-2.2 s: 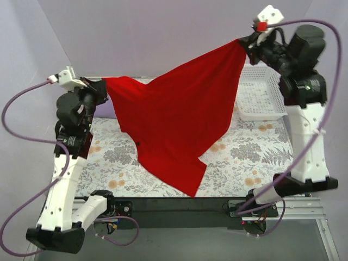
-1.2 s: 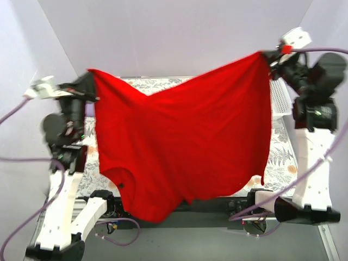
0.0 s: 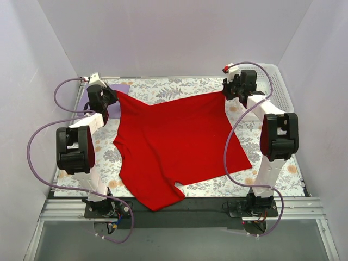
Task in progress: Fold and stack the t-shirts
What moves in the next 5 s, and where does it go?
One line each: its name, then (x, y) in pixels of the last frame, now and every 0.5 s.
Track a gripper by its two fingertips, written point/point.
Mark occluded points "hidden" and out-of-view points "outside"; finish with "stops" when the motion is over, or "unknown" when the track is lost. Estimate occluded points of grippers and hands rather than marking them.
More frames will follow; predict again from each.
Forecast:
red t-shirt: (178, 145) (178, 147) (178, 148) (179, 149) (179, 150) (180, 152) (180, 153) stops
robot's left gripper: (114, 92)/(115, 92) (117, 96)/(118, 96) (119, 105)/(120, 104) (122, 116)/(123, 115) (127, 124)/(128, 123) (131, 129)/(132, 129) (134, 135)/(135, 135) (134, 138)/(135, 137) (135, 141)/(136, 141) (138, 146)/(139, 146) (139, 155)/(142, 152)
robot's right gripper: (223, 92)/(223, 92) (220, 91)/(220, 91) (222, 92)/(222, 92) (221, 95)/(221, 95) (222, 95)/(222, 95) (223, 99)/(223, 99) (224, 100)/(224, 100) (226, 103)/(227, 102) (227, 108)/(231, 105) (225, 116)/(228, 113) (225, 122)/(229, 118)

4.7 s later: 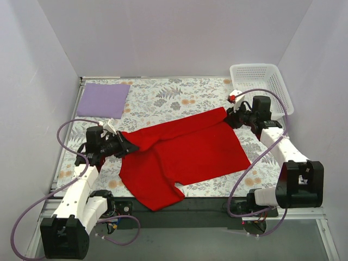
robot's left gripper: (138, 148)/(139, 147) (138, 146)/(143, 142) (142, 143)/(149, 140) (145, 145)/(150, 143) (155, 146)/(156, 145) (161, 151)/(165, 150) (142, 132)/(152, 130) (113, 135)/(117, 128) (119, 136)/(123, 130) (120, 139)/(122, 136) (114, 131)/(115, 129)
robot's right gripper: (224, 119)/(227, 116) (228, 124)/(232, 121) (230, 125)/(234, 122) (232, 125)/(235, 122) (233, 125)/(237, 122) (234, 125)/(238, 122) (235, 125)/(239, 122) (234, 126)/(238, 123) stops

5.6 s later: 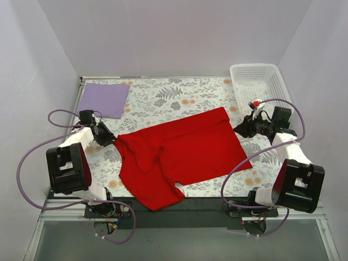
robot's left gripper: (114, 142)/(116, 139) (114, 143)/(117, 141) (111, 141)/(112, 140) (104, 139)/(108, 135) (112, 131)/(117, 126) (118, 133)/(122, 130) (117, 139)/(120, 137) (115, 137)/(117, 136) (110, 130)/(115, 126) (119, 138)/(125, 133) (122, 138)/(127, 136)

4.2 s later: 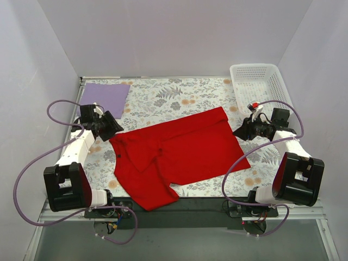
robot's left gripper: (115, 135)/(123, 129) (121, 141)/(128, 137) (122, 139)/(124, 138) (120, 145)/(121, 145) (116, 144)/(117, 144) (113, 140)/(117, 136) (114, 139)/(118, 137) (113, 137)/(117, 134) (114, 135)/(118, 133) (116, 135)/(117, 135) (116, 137)/(117, 136)

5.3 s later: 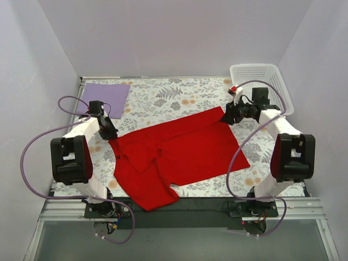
robot's left gripper: (116, 138)/(117, 137) (116, 137)/(117, 136) (117, 137)/(118, 136) (117, 137)/(118, 137) (116, 137)/(117, 136) (112, 140)/(113, 139) (106, 138)/(107, 137) (101, 137)/(103, 135) (99, 137)/(102, 132) (101, 140)/(105, 135) (103, 142)/(106, 138)
robot's right gripper: (220, 120)/(225, 116) (218, 110)/(224, 107) (216, 111)/(222, 109) (219, 109)/(219, 109) (220, 109)/(220, 109) (222, 108)/(222, 108) (222, 108)/(222, 108) (222, 108)/(222, 108) (221, 108)/(223, 107) (218, 109)/(224, 105) (210, 107)/(217, 100)

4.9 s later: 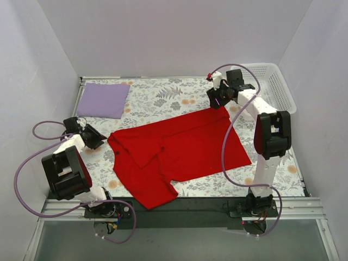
red t-shirt: (176, 152) (176, 152) (173, 151) (169, 149) stops
robot's left gripper: (103, 142)/(106, 138) (107, 142)/(109, 139) (105, 135)/(105, 134) (95, 129)/(100, 123) (99, 130)/(109, 118) (125, 138)/(136, 131) (142, 160)/(152, 154) (144, 169)/(152, 164) (116, 132)/(126, 123) (107, 134)/(117, 126) (113, 137)/(125, 128)
robot's right gripper: (211, 106)/(218, 100) (209, 139)/(213, 131) (212, 148)/(216, 140) (213, 148)/(217, 140) (212, 150)/(214, 141) (211, 158)/(211, 146) (211, 159)/(211, 147) (211, 161)/(210, 149) (213, 154)/(216, 144) (214, 152)/(218, 143) (194, 171)/(190, 159)

